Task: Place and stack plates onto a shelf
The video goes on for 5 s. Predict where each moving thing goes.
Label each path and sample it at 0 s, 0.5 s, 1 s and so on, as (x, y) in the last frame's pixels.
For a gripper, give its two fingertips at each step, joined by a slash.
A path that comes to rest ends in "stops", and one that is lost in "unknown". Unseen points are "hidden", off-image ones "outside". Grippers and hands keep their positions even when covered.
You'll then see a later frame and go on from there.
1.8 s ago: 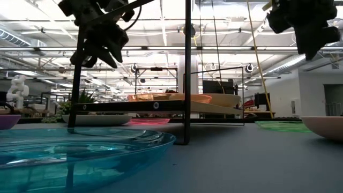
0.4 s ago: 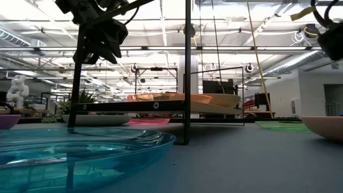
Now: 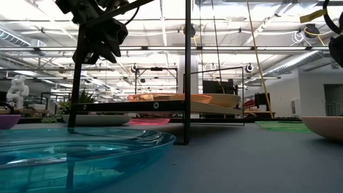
pink plate: (332, 128) (332, 128) (334, 117) (329, 110) (306, 44) (274, 7) (248, 8) (230, 21) (211, 33) (200, 47) (199, 64)
robot's left gripper: (115, 62)/(119, 56) (117, 60)/(121, 54) (117, 58)/(121, 52) (119, 58)/(123, 52) (120, 60)/(124, 54) (131, 60)/(133, 55) (133, 60)/(135, 56) (133, 60)/(136, 55) (133, 60)/(135, 55) (132, 60)/(135, 56) (133, 62)/(136, 58)
robot's right gripper: outside outside outside outside outside (335, 17)/(335, 17) (278, 26)/(278, 26) (242, 34)/(242, 34) (222, 48)/(222, 49) (228, 63)/(228, 63) (227, 76)/(227, 76)

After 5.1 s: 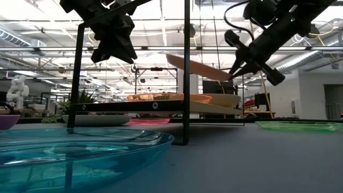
pink plate: (199, 68) (205, 80) (207, 83) (208, 87) (209, 94) (208, 96) stops
robot's left gripper: (133, 62)/(136, 58) (133, 62)/(136, 58) (133, 62)/(136, 58) (132, 63)/(135, 59) (132, 62)/(135, 57) (128, 58)/(131, 53) (127, 58)/(130, 52) (121, 53)/(125, 47) (117, 54)/(120, 47) (97, 46)/(100, 40) (93, 44)/(96, 39)
robot's right gripper: (228, 79)/(228, 79) (236, 87)/(236, 87) (238, 89)/(238, 89) (238, 89)/(238, 89) (235, 87)/(241, 91) (229, 56)/(233, 60) (199, 43)/(199, 43) (197, 78)/(197, 78) (199, 98)/(199, 98) (201, 101)/(201, 101) (202, 105)/(202, 105)

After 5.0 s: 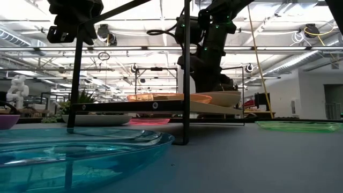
robot's left gripper: (93, 44)/(96, 39) (79, 51)/(81, 46) (42, 77)/(44, 73) (6, 74)/(11, 68) outside/(5, 65) (12, 80)/(17, 68) (11, 82)/(15, 71) (1, 87)/(4, 75) outside (27, 57)/(20, 26) (12, 52)/outside
robot's right gripper: (202, 105)/(202, 105) (202, 82)/(202, 82) (230, 62)/(230, 62) (231, 57)/(231, 57) (236, 74)/(236, 74) (236, 88)/(236, 88) (234, 92)/(234, 92) (229, 81)/(229, 81) (221, 46)/(221, 46) (215, 16)/(215, 16) (227, 1)/(227, 1)

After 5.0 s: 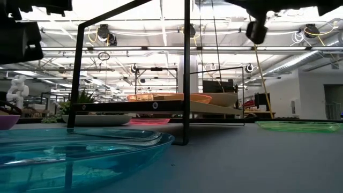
translucent green plate: (298, 127) (298, 127) (298, 127) (298, 127) (298, 127) (298, 125) (297, 118) (281, 101) (266, 48) (247, 22) (222, 23)
robot's left gripper: (12, 52)/outside (11, 32)/outside outside (22, 3)/outside outside (33, 16)/outside (43, 20)/outside outside outside (138, 9)/outside (152, 22)/outside
robot's right gripper: (227, 1)/(227, 1) (280, 45)/(280, 45) (306, 89)/(311, 92) (307, 100)/(326, 110) (331, 119)/outside (335, 133)/outside (340, 133)/(341, 133) (311, 101)/(311, 101) (293, 65)/(293, 65) (278, 38)/(278, 38) (245, 34)/(245, 34)

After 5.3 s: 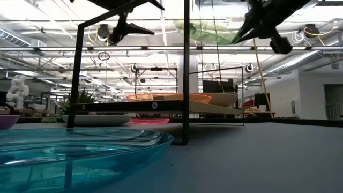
translucent green plate: (206, 32) (194, 45) (185, 56) (185, 58) (185, 57) (184, 51) (179, 50) (171, 53) (162, 61) (153, 71) (152, 77)
robot's left gripper: (155, 35)/(164, 11) (151, 56)/(162, 34) (152, 57)/(161, 41) (157, 55)/(162, 47) (157, 55)/(158, 54) (157, 55)/(158, 54) (152, 54)/(153, 53) (146, 59)/(147, 57) (140, 71)/(141, 69) (135, 74)/(136, 73) (131, 77)/(132, 76)
robot's right gripper: (233, 44)/(233, 44) (216, 61)/(216, 61) (212, 64)/(212, 64) (212, 65)/(212, 65) (209, 60)/(210, 61) (199, 47)/(212, 66) (201, 31)/(216, 58) (221, 9)/(233, 39) outside/(233, 30) (219, 5)/(229, 34) (219, 4)/(228, 33)

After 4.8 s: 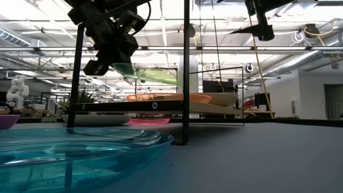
translucent green plate: (148, 75) (157, 79) (159, 73) (164, 77) (166, 90) (165, 97) stops
robot's left gripper: (130, 76)/(132, 74) (132, 78)/(133, 76) (130, 74)/(132, 73) (133, 78)/(135, 77) (135, 84)/(137, 83) (134, 77)/(138, 74) (109, 89)/(114, 87) (80, 96)/(94, 94) (74, 90)/(91, 89) (67, 103)/(87, 100) (58, 118)/(78, 116)
robot's right gripper: (218, 4)/(228, 33) (219, 4)/(228, 33) (219, 4)/(228, 33) (219, 4)/(228, 33) (219, 4)/(228, 33) (219, 3)/(228, 33) outside/(230, 28) outside/(232, 22) outside/(233, 26) stops

